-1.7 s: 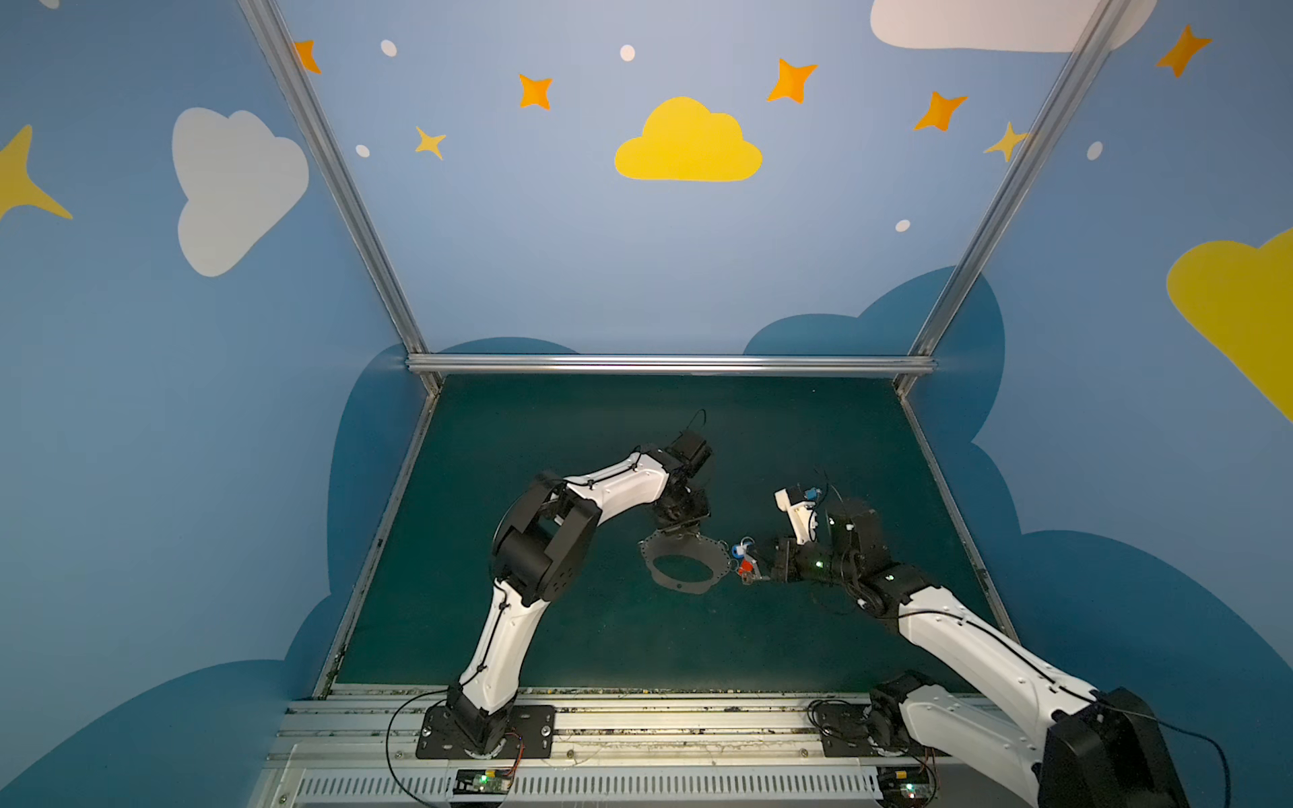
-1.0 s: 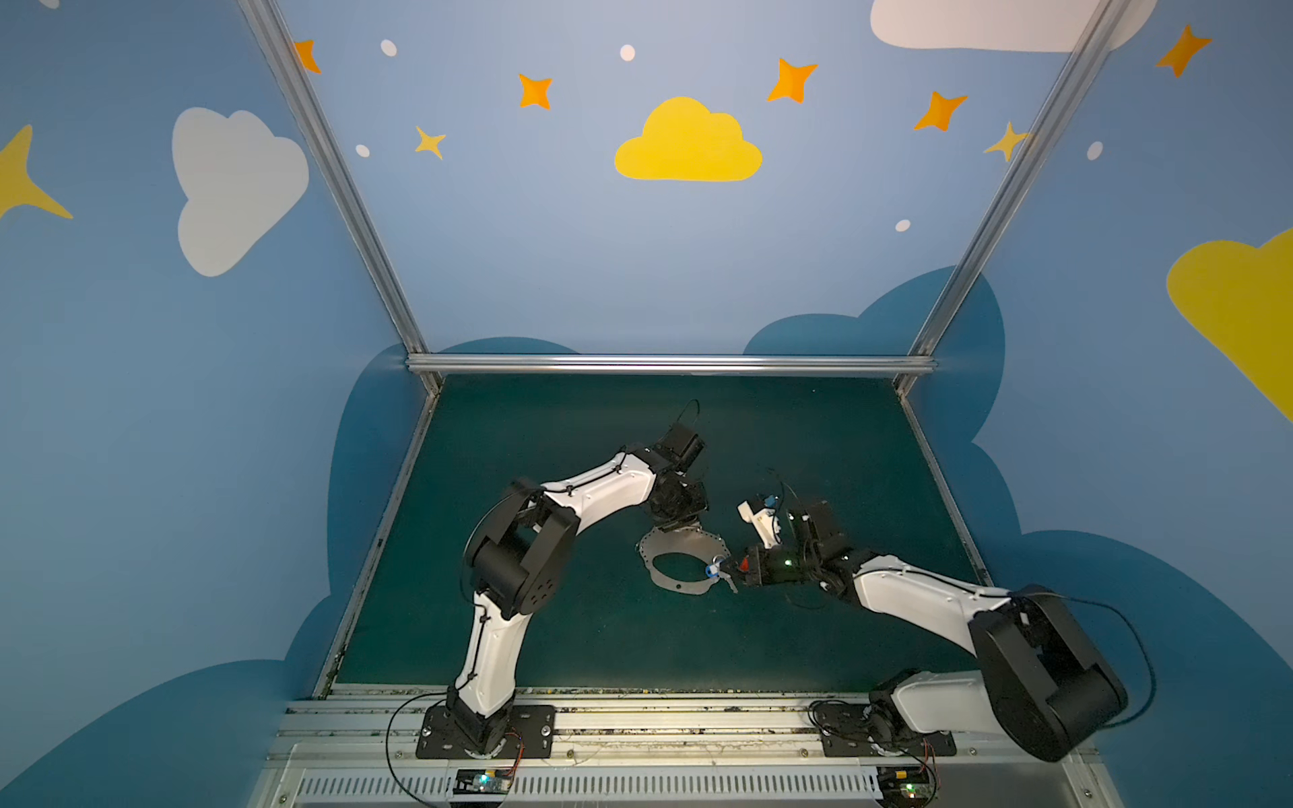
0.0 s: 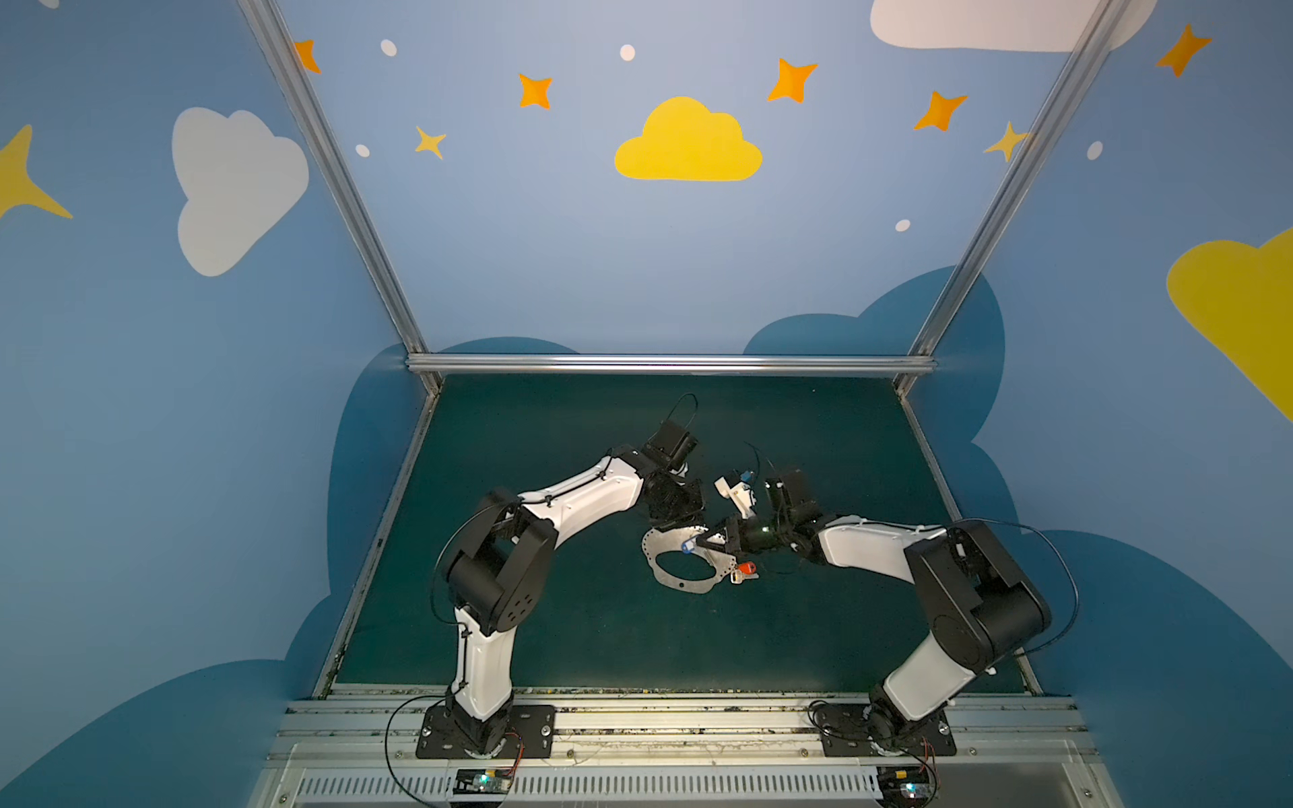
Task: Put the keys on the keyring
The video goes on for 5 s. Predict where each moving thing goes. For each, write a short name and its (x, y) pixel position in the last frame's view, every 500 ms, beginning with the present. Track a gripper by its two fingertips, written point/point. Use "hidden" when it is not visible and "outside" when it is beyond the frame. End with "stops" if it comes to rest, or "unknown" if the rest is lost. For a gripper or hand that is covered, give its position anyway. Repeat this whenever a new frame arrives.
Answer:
grey metal keyring plate: (689, 558) (696, 555) (704, 552) (706, 544) (706, 535) (707, 525) (694, 526) (682, 528) stops
key with blue tag: (695, 547) (701, 544) (708, 540) (711, 530) (713, 517) (715, 505) (711, 513) (707, 520) (704, 525) (699, 520) (695, 511)
key with red tag: (746, 572) (748, 572) (751, 572) (730, 555) (702, 534) (675, 513) (658, 527) (644, 540) (641, 555) (651, 571) (653, 568)
left gripper: (673, 529)/(687, 527) (677, 527)/(691, 525) (682, 526)/(696, 524) (686, 515)/(695, 516) (689, 503)/(692, 508) (693, 491)/(689, 499) (702, 493)/(697, 502) (708, 496)/(702, 506) (703, 501)/(697, 510) stops
right gripper: (697, 537)/(699, 545) (703, 534)/(705, 542) (710, 530)/(712, 538) (715, 519)/(717, 528) (720, 507)/(722, 517) (725, 495)/(727, 505) (716, 502)/(718, 511) (709, 508)/(711, 516) (706, 512)/(708, 520) (711, 503)/(713, 513) (697, 507)/(697, 515)

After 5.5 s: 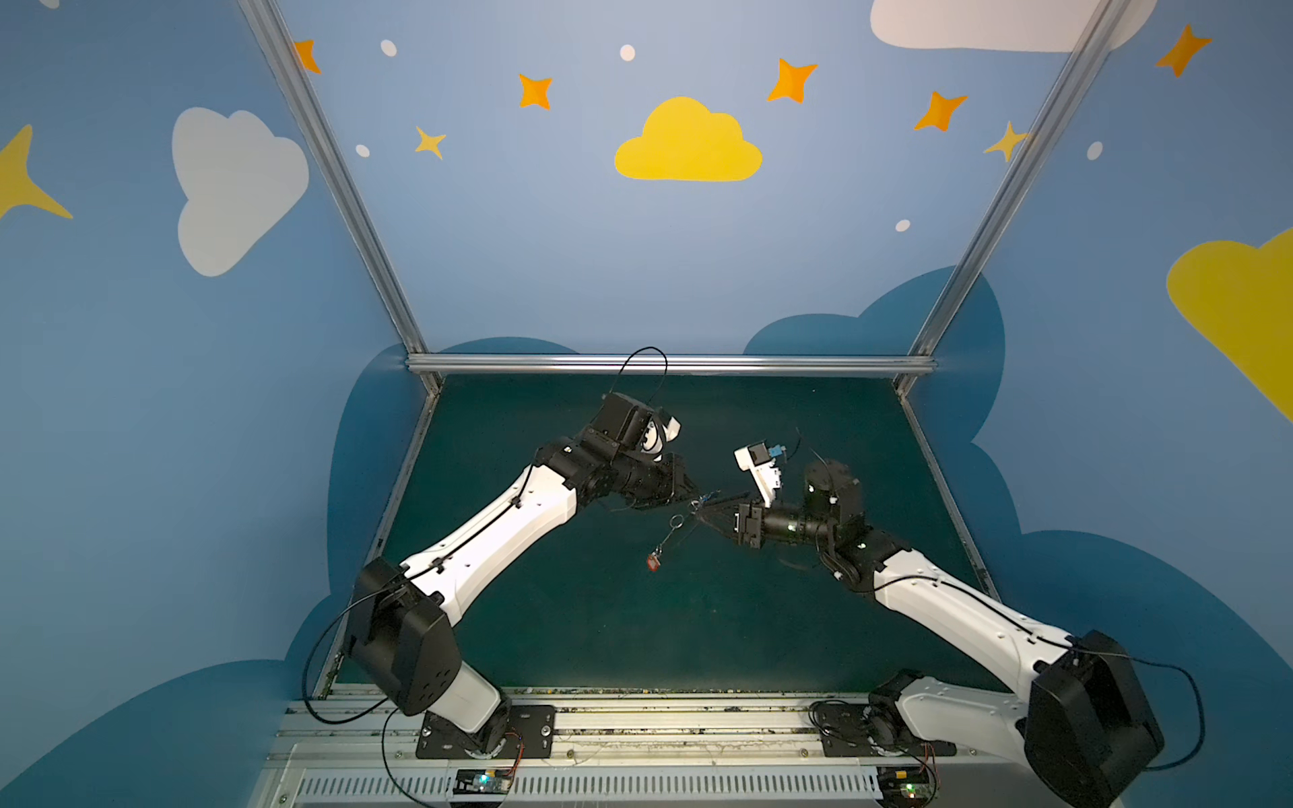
grey metal keyring plate: (679, 525) (677, 525) (692, 524) (691, 521) (691, 517) (693, 523) (701, 520) (709, 509) (707, 482) (704, 470) (698, 483)
key with blue tag: (695, 505) (695, 503) (690, 500) (691, 497) (703, 483) (709, 479) (710, 482) (708, 475) (711, 446) (726, 448) hidden
key with red tag: (655, 562) (653, 564) (706, 562) (739, 543) (725, 549) (729, 553) (746, 558) (753, 549) (732, 529) (729, 525) (725, 551)
left gripper: (699, 491)/(693, 499) (697, 489)/(691, 497) (687, 489)/(681, 497) (685, 491)/(677, 499) (693, 483)/(687, 491) (699, 487)/(693, 495) (693, 486)/(688, 494) (675, 484)/(673, 492) (670, 481)/(670, 489) stops
right gripper: (697, 505)/(697, 513) (699, 501)/(699, 511) (707, 499)/(709, 513) (699, 499)/(701, 509) (703, 497)/(703, 505) (711, 497)/(711, 505) (718, 494)/(718, 502) (725, 485)/(724, 493) (729, 465)/(725, 473) (729, 456)/(725, 464) (737, 482)/(737, 490)

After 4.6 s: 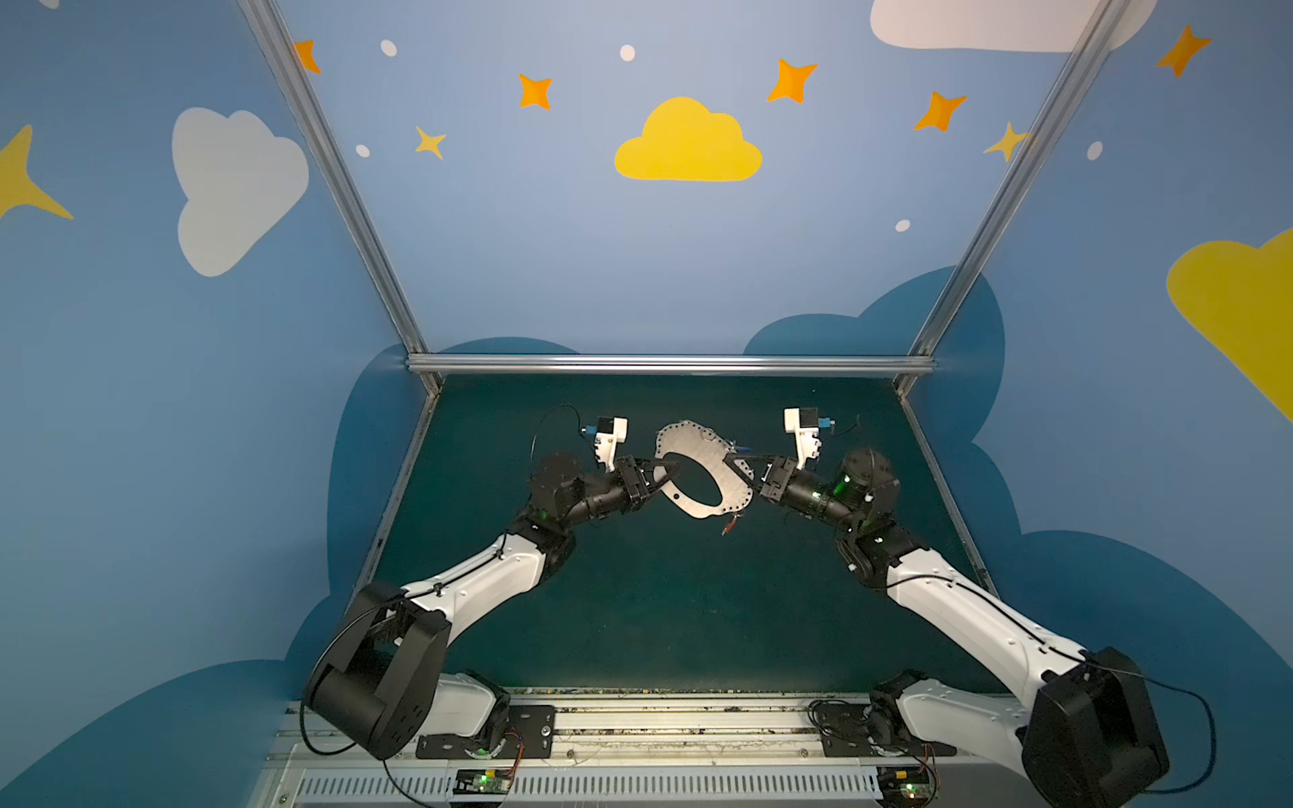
grey metal keyring plate: (703, 469) (697, 487) (663, 511) (634, 517) (655, 511) (713, 471) (691, 505) (657, 527) (651, 535) stops
key with blue tag: (729, 450) hidden (691, 553) (653, 547) (665, 553) (727, 496) (713, 504) (681, 513) stops
key with red tag: (729, 525) (723, 558) (685, 596) (634, 592) (653, 588) (730, 537) (725, 540) (707, 553) stops
left gripper: (671, 467)/(671, 475) (673, 473)/(673, 481) (655, 481)/(651, 491) (642, 483)/(634, 489) (661, 475)/(653, 481) (706, 444)/(701, 452) (676, 479)/(672, 487) (633, 502)/(627, 512) (605, 513)/(597, 534) (576, 474)/(584, 505) (537, 490)/(542, 518)
right gripper: (729, 454)/(725, 463) (739, 489)/(739, 497) (747, 513)/(747, 521) (735, 521)/(735, 529) (729, 521)/(729, 529) (761, 525)/(761, 533) (768, 523)/(767, 531) (764, 522)/(764, 532) (760, 521)/(760, 532) (770, 501)/(769, 518) (808, 494)/(806, 520)

